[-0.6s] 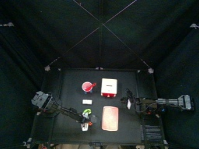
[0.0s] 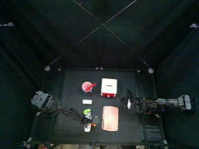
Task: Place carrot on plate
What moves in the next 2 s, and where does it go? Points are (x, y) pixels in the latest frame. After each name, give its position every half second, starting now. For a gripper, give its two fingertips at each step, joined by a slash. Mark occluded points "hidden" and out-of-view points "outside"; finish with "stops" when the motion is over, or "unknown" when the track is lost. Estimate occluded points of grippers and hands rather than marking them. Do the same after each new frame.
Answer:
orange carrot: (94, 124) (102, 122) (104, 119) (107, 116) (108, 114)
robot's left gripper: (95, 122)/(94, 128) (103, 119)/(103, 124) (106, 114)/(108, 118) (107, 114)/(109, 116) (106, 113)/(109, 117)

